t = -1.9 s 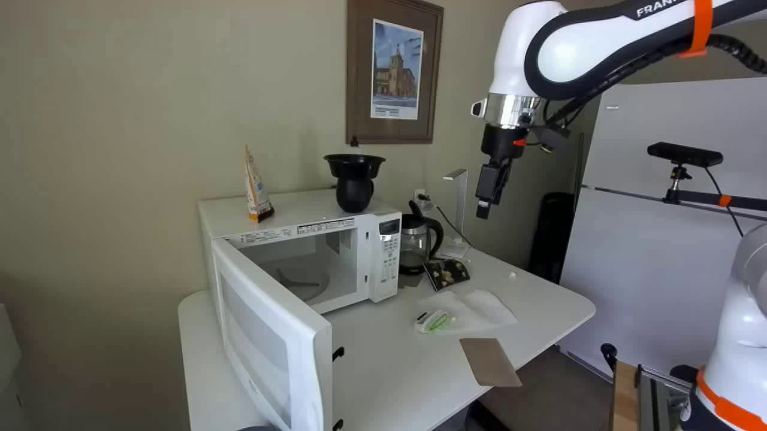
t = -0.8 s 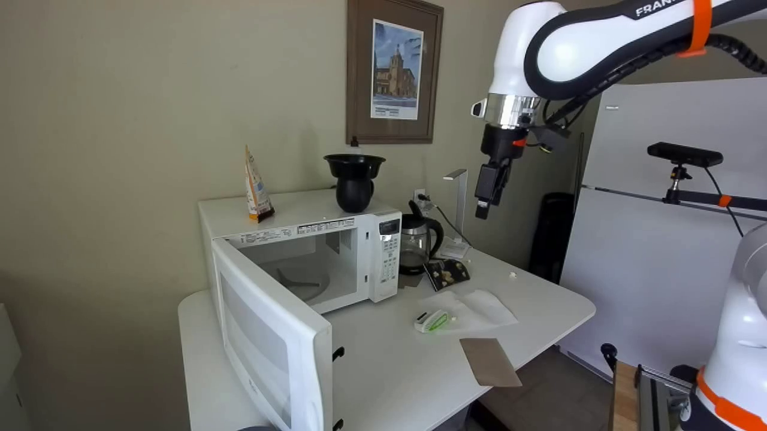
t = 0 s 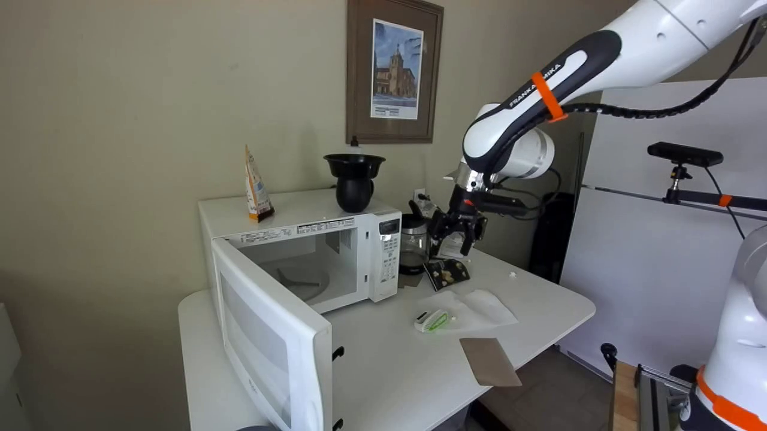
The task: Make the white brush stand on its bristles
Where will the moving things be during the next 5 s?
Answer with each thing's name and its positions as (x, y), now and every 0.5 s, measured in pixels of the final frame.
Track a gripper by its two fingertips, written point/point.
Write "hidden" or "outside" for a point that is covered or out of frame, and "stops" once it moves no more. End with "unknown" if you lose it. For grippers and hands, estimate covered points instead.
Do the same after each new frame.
white brush with green bristles: (433, 321) (433, 321) (433, 321) (433, 321) (433, 321) (433, 321) (433, 321) (433, 321) (434, 322) (434, 321) (417, 309)
gripper: (462, 255)/(435, 255) (454, 292)/(422, 290) (453, 293)/(420, 291) (445, 284)/(416, 281) (447, 302)/(420, 302) (441, 309)/(415, 309) (429, 314)/(413, 313) (426, 316)/(415, 316) (428, 321)/(420, 321) (427, 322)/(422, 322) (410, 308)/(405, 307)

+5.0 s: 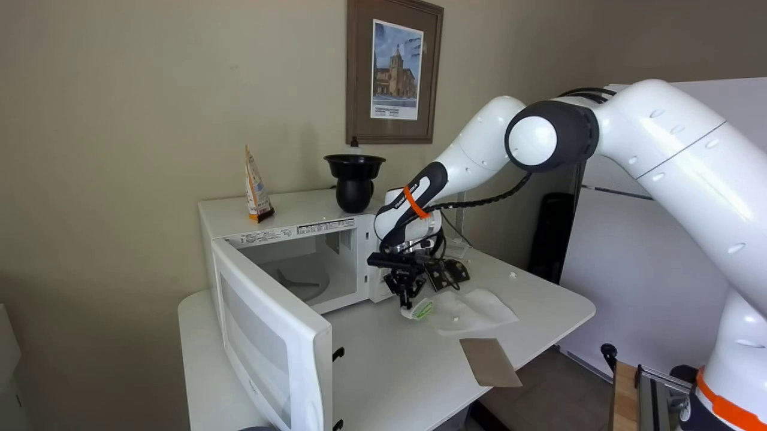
gripper: (410, 308)/(405, 307) (402, 302)/(398, 299) (408, 293)/(405, 288) (408, 294)/(405, 290) (408, 295)/(405, 291) (406, 299)/(403, 294) (409, 299)/(407, 294) (405, 308)/(404, 302) (406, 309)/(405, 303) (403, 312)/(400, 296) (404, 318)/(398, 291)

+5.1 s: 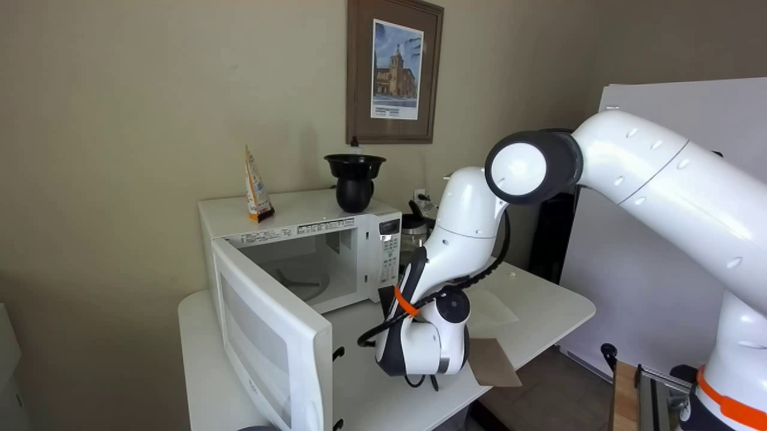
white brush with green bristles: hidden (406, 312) (406, 312) (406, 312) (406, 312) (406, 312) (406, 312) (407, 312) (408, 314) (410, 321) (412, 335)
gripper: (407, 317)/(400, 289) (423, 303)/(409, 277) (434, 295)/(413, 274) (446, 283)/(418, 273) (420, 281)/(392, 278) (419, 290)/(394, 294) (407, 300)/(394, 304) (399, 306)/(399, 306) (402, 310)/(402, 310) (406, 318)/(406, 318) (407, 330)/(407, 330)

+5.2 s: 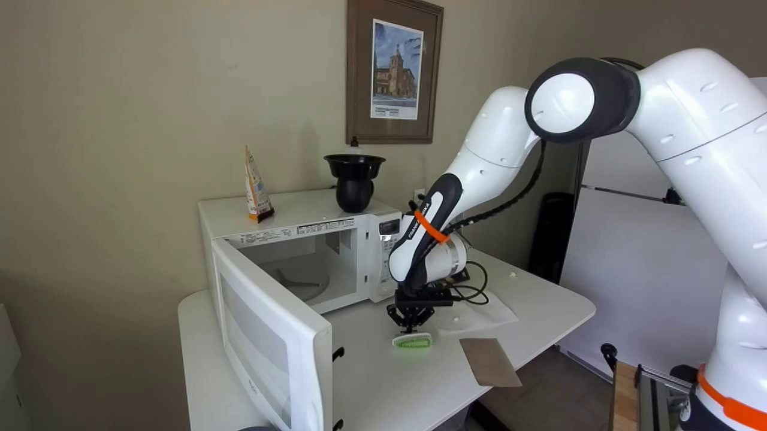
white brush with green bristles: (412, 340) (409, 358) (405, 360) (401, 357) stops
gripper: (409, 337)/(408, 337) (407, 359)/(406, 359) (404, 361)/(404, 361) (399, 356)/(399, 356) (400, 348)/(400, 347) (404, 337)/(403, 337) (424, 323)/(414, 314) (449, 311)/(421, 297) (437, 315)/(410, 306) (427, 315)/(402, 306) (424, 334)/(399, 326)

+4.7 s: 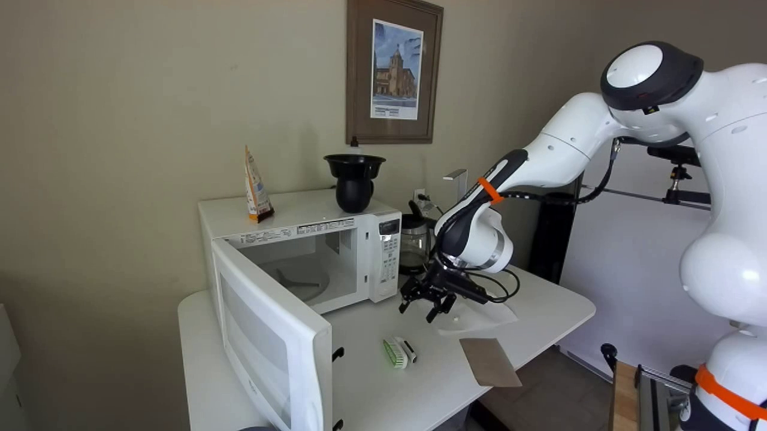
white brush with green bristles: (399, 352) (399, 352) (399, 352) (398, 352) (395, 353) (395, 352) (404, 333) (413, 314) (428, 305) (441, 312) (447, 314)
gripper: (427, 322)/(402, 314) (422, 340)/(397, 333) (414, 346)/(401, 342) (412, 348)/(405, 346) (413, 354)/(401, 352) (407, 355)/(403, 354) (412, 337)/(407, 338) (426, 309)/(421, 311) (440, 295)/(435, 298) (451, 298)/(447, 303) (451, 292)/(449, 298)

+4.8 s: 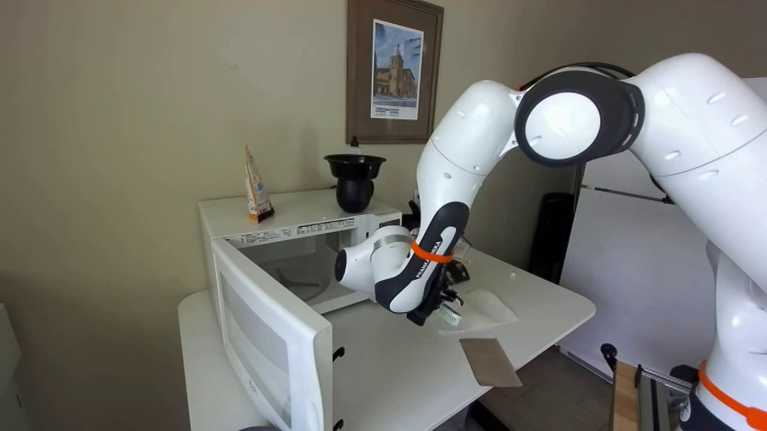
white brush with green bristles: (447, 314) (446, 314) (440, 313) (435, 316) (431, 321) (427, 327) (425, 328) stops
gripper: (453, 292)/(450, 298) (451, 292)/(449, 298) (440, 290)/(438, 296) (438, 293)/(436, 298) (432, 302)/(430, 308) (428, 306)/(427, 312) (426, 308)/(425, 313) (425, 307)/(424, 314) (424, 305)/(421, 317) (421, 306)/(419, 319) (414, 307)/(411, 320)

